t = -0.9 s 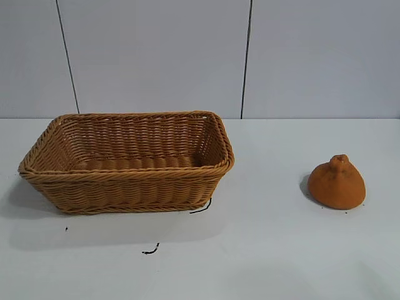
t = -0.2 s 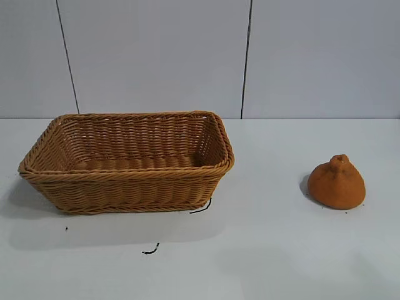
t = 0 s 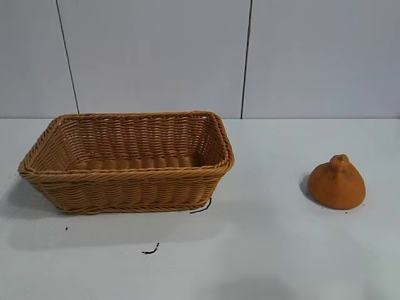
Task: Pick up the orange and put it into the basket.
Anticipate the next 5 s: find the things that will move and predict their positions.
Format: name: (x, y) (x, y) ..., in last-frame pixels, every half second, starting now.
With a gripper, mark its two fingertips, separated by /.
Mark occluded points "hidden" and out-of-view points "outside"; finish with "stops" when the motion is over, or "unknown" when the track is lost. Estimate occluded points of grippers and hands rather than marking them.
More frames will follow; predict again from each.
orange with knobbed top: (337, 183) (337, 183) (337, 183) (337, 183) (339, 175) (339, 97) (268, 60) (185, 74) (138, 138) (144, 163) (143, 163)
black robot gripper: outside outside (336, 122)/(399, 127) (318, 174)/(377, 177) (331, 176)/(357, 170) (334, 100)/(352, 89) (262, 63)/(281, 52) (180, 79)/(197, 67) (127, 136)/(153, 126) (130, 122)/(180, 114) (193, 72)/(241, 69)

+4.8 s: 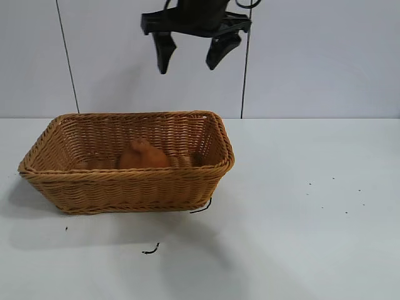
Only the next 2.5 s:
black robot gripper: (162, 74)/(211, 69) (257, 69)/(305, 67) (325, 80)/(375, 80) (366, 117)/(399, 116) outside outside

